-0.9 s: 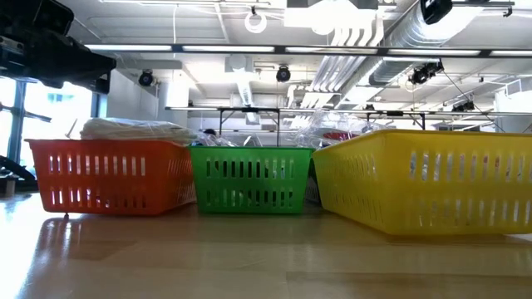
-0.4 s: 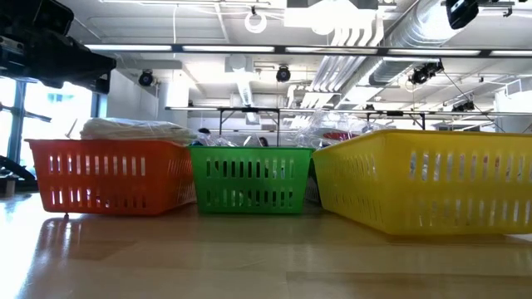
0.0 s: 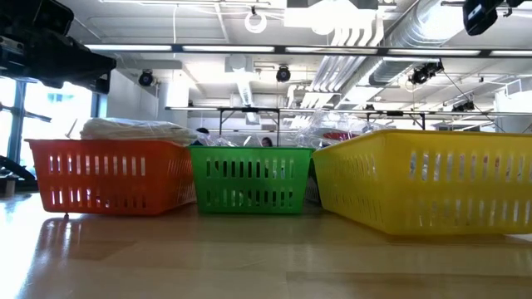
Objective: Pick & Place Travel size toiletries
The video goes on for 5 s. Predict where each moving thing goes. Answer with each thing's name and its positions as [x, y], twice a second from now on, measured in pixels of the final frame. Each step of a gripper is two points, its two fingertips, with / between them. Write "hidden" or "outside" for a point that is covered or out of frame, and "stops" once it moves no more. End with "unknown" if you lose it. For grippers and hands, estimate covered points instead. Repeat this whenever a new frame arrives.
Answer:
robot's right gripper: outside outside [438, 13]/[438, 13] [418, 56]/[418, 57] [418, 74]/[418, 75] stops

